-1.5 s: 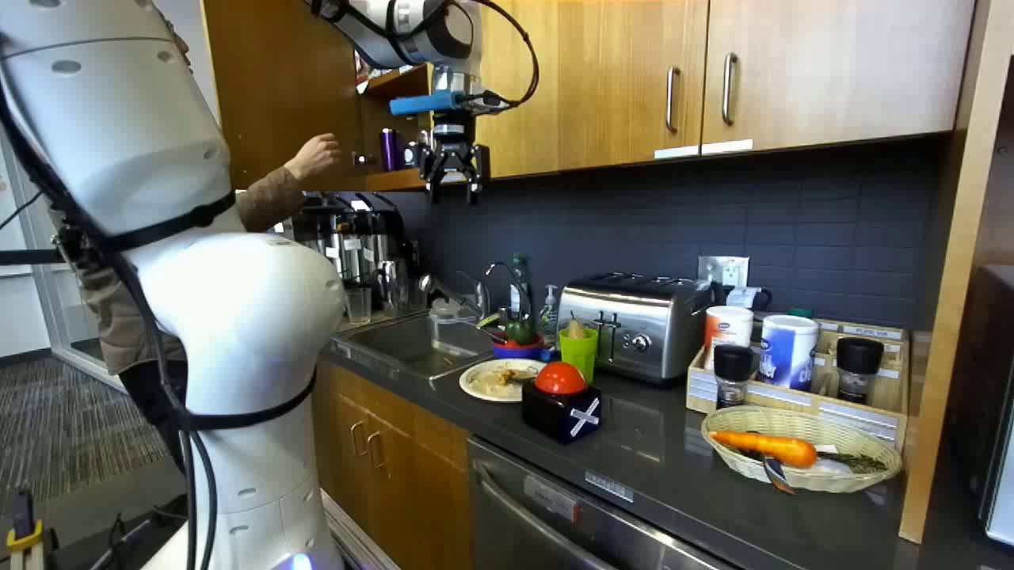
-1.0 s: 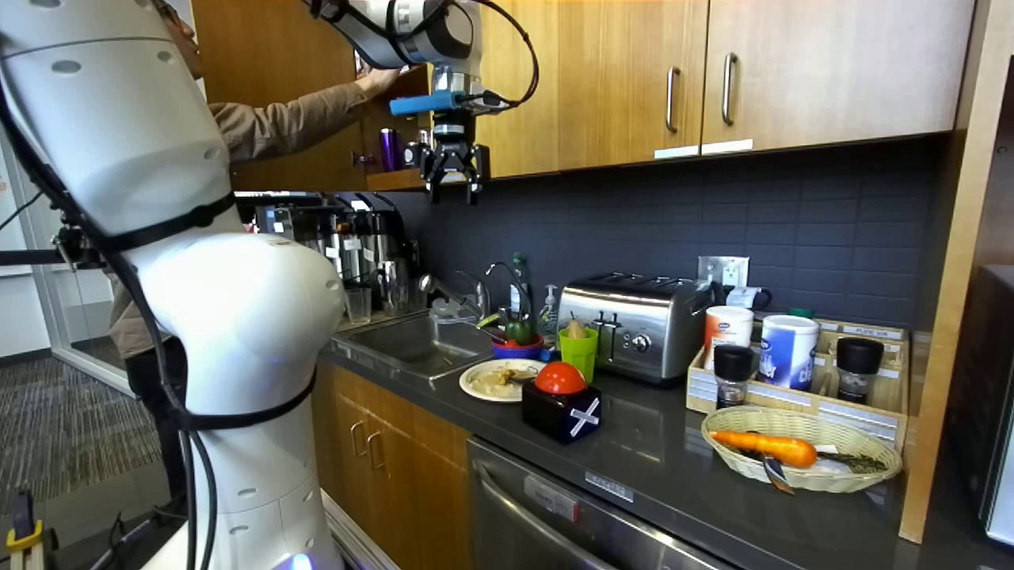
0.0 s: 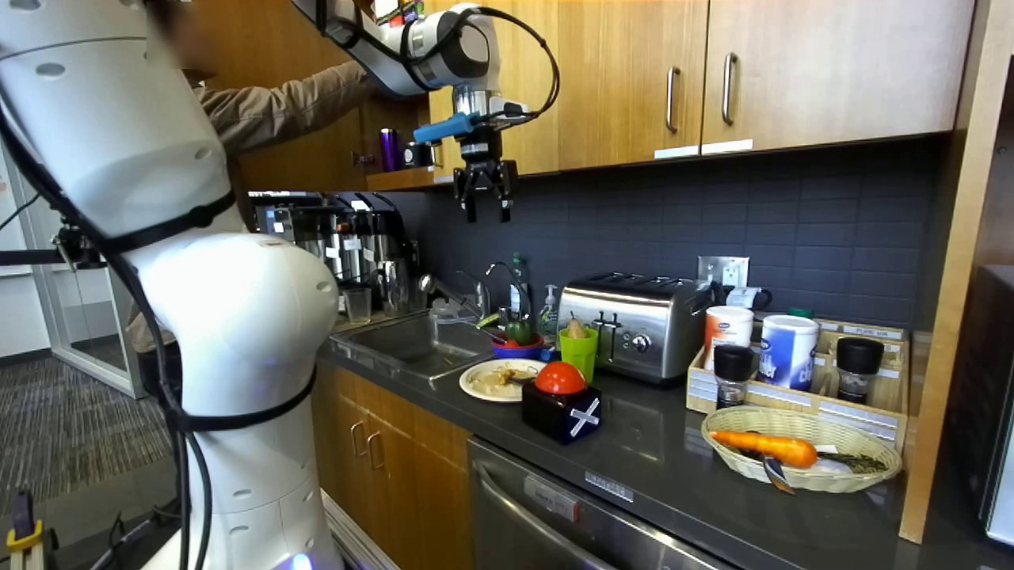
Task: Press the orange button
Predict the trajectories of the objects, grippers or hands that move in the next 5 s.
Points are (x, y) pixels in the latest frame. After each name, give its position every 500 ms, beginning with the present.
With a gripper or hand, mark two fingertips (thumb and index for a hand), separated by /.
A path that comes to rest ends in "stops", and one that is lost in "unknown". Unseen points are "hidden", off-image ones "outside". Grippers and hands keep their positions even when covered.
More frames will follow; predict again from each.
wooden cabinet door: (285, 89) (285, 89) (285, 89) (285, 89) (285, 89) (285, 89) (285, 89) (285, 89) (285, 89) (304, 87) (365, 88)
hand on the right: outside outside (415, 35)/(425, 32) (415, 34)/(425, 29) (411, 40)/(420, 34) (404, 49)/(413, 42) (398, 59)/(406, 50) (390, 58)/(399, 50) (382, 54)/(392, 47) (360, 149)/(367, 149) (332, 191)/(340, 195)
hand on the left: outside outside outside outside outside outside outside outside outside (266, 152)/(266, 139) (327, 157)/(336, 156)
gripper: (505, 222)/(473, 223) (520, 238)/(490, 236) (534, 247)/(506, 243) (539, 258)/(512, 252) (538, 265)/(513, 255) (538, 269)/(516, 257) (540, 275)/(519, 260) (542, 282)/(522, 267) (544, 295)/(529, 282) (545, 301)/(541, 297) (539, 290)/(539, 290)

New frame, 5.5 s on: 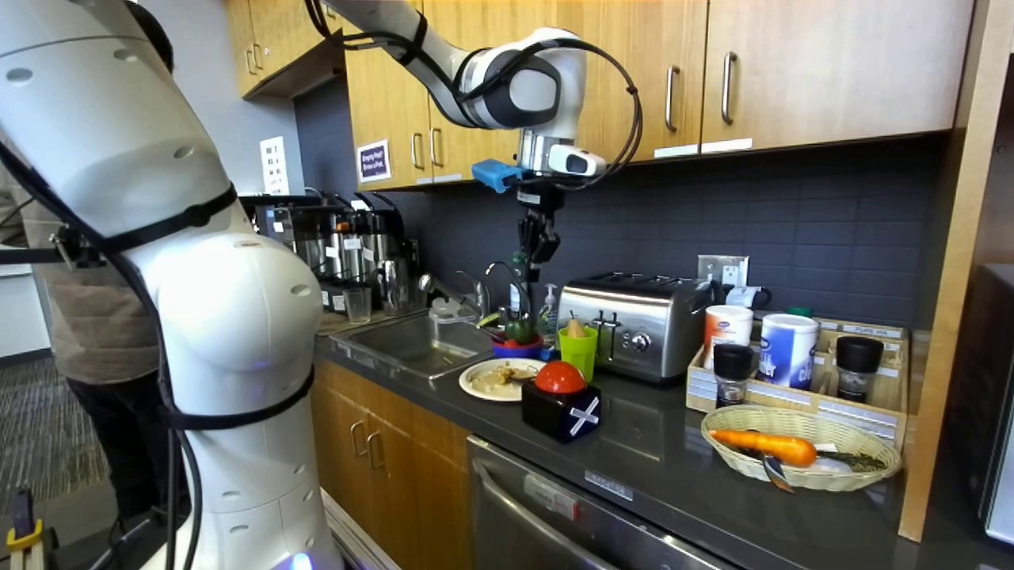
gripper: (532, 282)/(532, 282) (536, 283)/(535, 283) (537, 289)/(536, 288) (537, 293)/(532, 288) (537, 293)/(531, 288) (547, 295)/(536, 286) (582, 298)/(557, 285) (595, 314)/(574, 302) (587, 325)/(581, 321) (570, 341)/(570, 340) (563, 343)/(563, 343)

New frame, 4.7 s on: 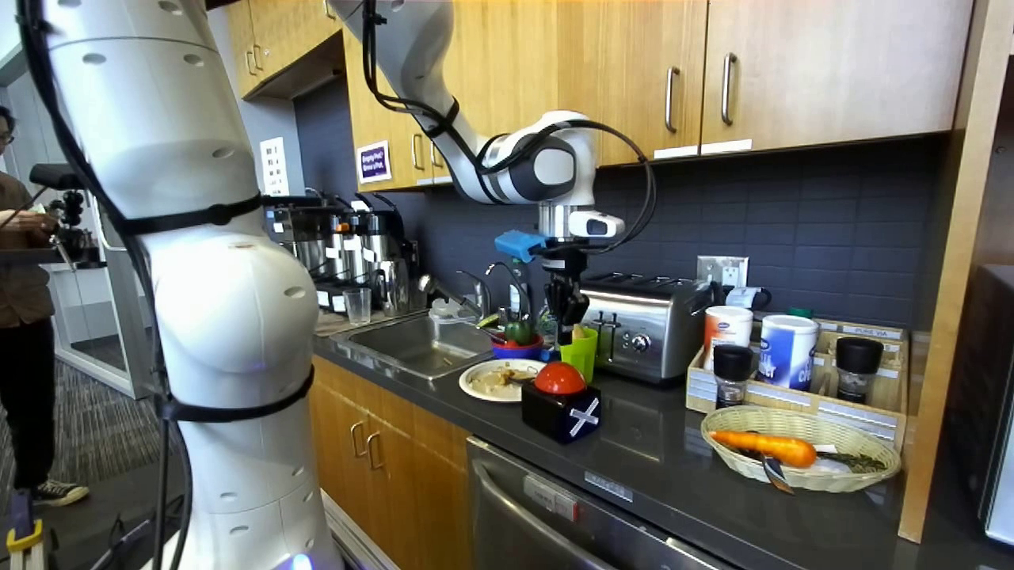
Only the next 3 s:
gripper: (565, 344)/(565, 344) (559, 346)/(559, 346) (559, 351)/(559, 350) (560, 354)/(560, 354) (557, 363)/(557, 362) stops

